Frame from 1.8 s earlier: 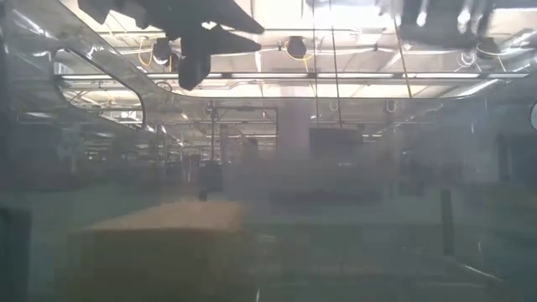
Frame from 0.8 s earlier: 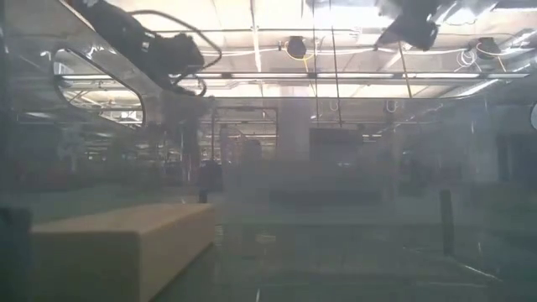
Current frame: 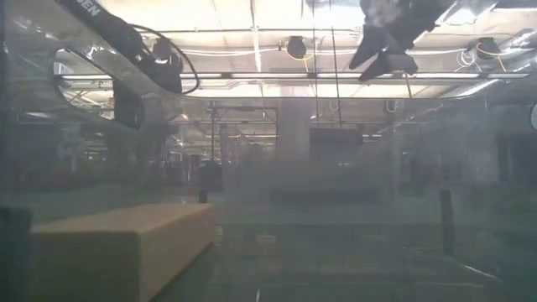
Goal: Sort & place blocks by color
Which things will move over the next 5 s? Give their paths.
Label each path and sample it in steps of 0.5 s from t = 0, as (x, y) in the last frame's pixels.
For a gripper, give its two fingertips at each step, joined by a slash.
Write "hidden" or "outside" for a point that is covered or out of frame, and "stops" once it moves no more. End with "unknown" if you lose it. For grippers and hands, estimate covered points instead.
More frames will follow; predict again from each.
blue block: hidden hidden hidden hidden hidden hidden (233, 66) (254, 57) (280, 63) (331, 67) (382, 71)
robot's left gripper: (126, 166)/(141, 167) (123, 174)/(145, 173) (110, 185)/(134, 185) (120, 186)/(143, 185) (129, 195)/(137, 195) (161, 161)/(165, 160) (242, 66)/(244, 61) (259, 57)/(261, 52) (278, 63)/(280, 57) (280, 60)/(282, 53) (280, 65)/(287, 39)
robot's right gripper: (351, 68)/(360, 79) (353, 73)/(362, 82) (355, 75)/(364, 84) (350, 71)/(358, 79) (350, 71)/(358, 79) (344, 66)/(354, 74) (311, 45)/(316, 63) (286, 41)/(288, 67) (272, 44)/(274, 71) (273, 51)/(273, 56) (307, 59)/(307, 64)

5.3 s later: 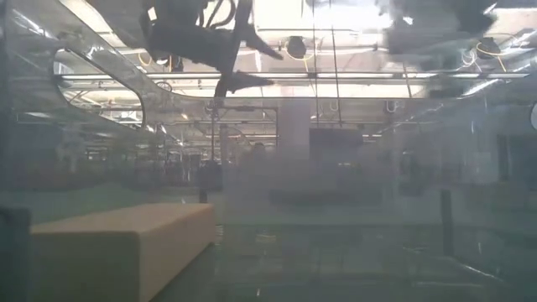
tan wooden block: hidden hidden hidden hidden hidden hidden hidden hidden hidden (215, 93) (241, 43)
robot's left gripper: (274, 80)/(282, 56) (259, 109)/(270, 90) (252, 118)/(264, 101) (246, 122)/(258, 107) (200, 153)/(203, 159) (192, 158)/(186, 166) (188, 186)/(180, 194) (176, 196)/(174, 199) (185, 171)/(190, 170) (233, 73)/(238, 65) (238, 45)/(242, 34)
robot's right gripper: (415, 49)/(416, 55) outside outside outside (501, 17)/(488, 52) (443, 60)/(436, 81) (423, 72)/(418, 89) (408, 69)/(404, 84) (376, 65)/(376, 76) (341, 63)/(347, 74) (303, 50)/(310, 62)

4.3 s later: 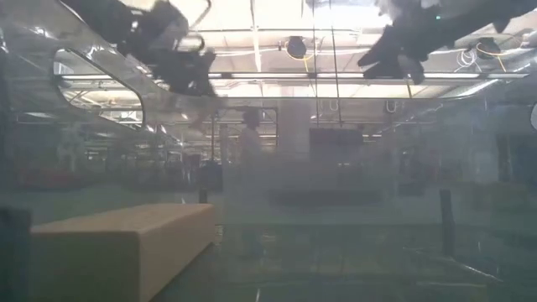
tan wooden block: (201, 117) (237, 56) (247, 27) (256, 14) (259, 11) (275, 21) (290, 32) (308, 19) hidden hidden hidden
robot's left gripper: (213, 111)/(220, 107) (236, 53)/(241, 44) (242, 27)/(245, 16) (252, 16)/(254, 4) (257, 16)/(259, 3) (258, 19)/outside (258, 41)/(266, 21) (249, 90)/(262, 74) (250, 94)/(264, 76) (251, 91)/(266, 70) (253, 82)/(269, 57)
robot's right gripper: (359, 65)/(364, 75) (314, 47)/(320, 59) (291, 35)/(300, 42) (260, 22)/(271, 24) (261, 16)/(271, 19) (264, 18)/(266, 19) (296, 34)/(298, 35) (326, 30)/(327, 34) outside outside outside

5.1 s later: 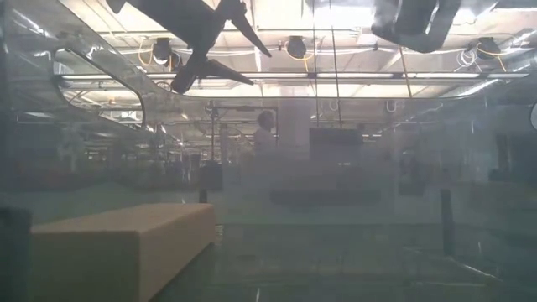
tan wooden block: hidden (436, 189) (409, 220) (403, 228) stops
dark red block: hidden hidden hidden hidden hidden hidden hidden hidden hidden (357, 133) (324, 89)
robot's left gripper: (253, 81)/(269, 56) (254, 81)/(269, 55) (254, 77)/(270, 51) (253, 86)/(268, 62) (253, 89)/(267, 69) (245, 95)/(258, 78) (240, 99)/(253, 84) (236, 102)/(249, 88) (237, 100)/(249, 86) (243, 96)/(256, 81) (254, 79)/(264, 61)
robot's right gripper: outside outside outside (392, 93)/(401, 102) (398, 148)/(413, 153) (393, 169)/(408, 171) (396, 183)/(412, 184) (402, 192)/(414, 192) (401, 183)/(406, 183) (361, 129)/(365, 133) (327, 91)/(330, 97)

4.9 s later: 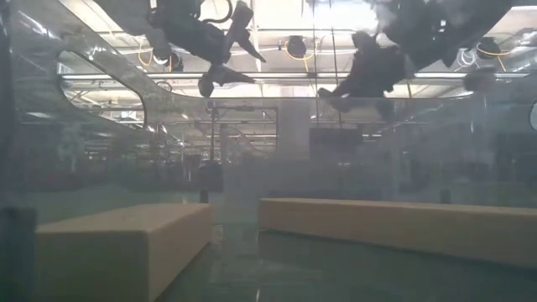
dark red block: (330, 98) (300, 53) (290, 91) hidden hidden hidden hidden hidden hidden hidden hidden
tan wooden block: hidden hidden hidden hidden hidden hidden hidden (408, 92) (359, 49) (328, 16) (301, 4)
robot's left gripper: (254, 79)/(264, 61) (254, 79)/(264, 61) (261, 73)/(271, 52) (268, 64)/(278, 41) (266, 68)/(277, 45) (266, 68)/(276, 46) (266, 68)/(276, 45) (266, 67)/(277, 44) (271, 55)/(282, 31) (281, 3)/outside (289, 14)/outside
robot's right gripper: (333, 99)/(336, 104) (311, 62)/(311, 71) (306, 96)/(306, 106) (308, 92)/(307, 121) (417, 118)/(411, 132) (498, 178)/(485, 178) (498, 197)/(487, 193) (451, 183)/(451, 184) (351, 66)/(353, 78) outside/(318, 14) outside/(291, 2)

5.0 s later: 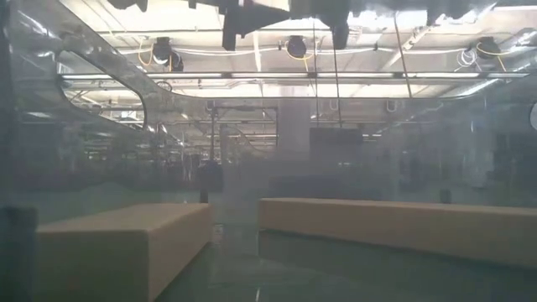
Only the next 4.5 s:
tan wooden block: (301, 4) (279, 6) (277, 10) hidden hidden hidden hidden (210, 101) (305, 185) (352, 226)
robot's left gripper: (289, 14)/outside (293, 16)/outside (293, 20)/(297, 4) (293, 12)/outside outside outside outside outside (305, 30)/outside (275, 6)/outside
robot's right gripper: outside/(291, 2) outside outside/(269, 11) outside/(320, 33) (392, 60)/(398, 85) (431, 66)/(431, 91) (479, 97)/(472, 118) (516, 123)/(499, 140) (521, 145)/(495, 153) outside/(515, 201)

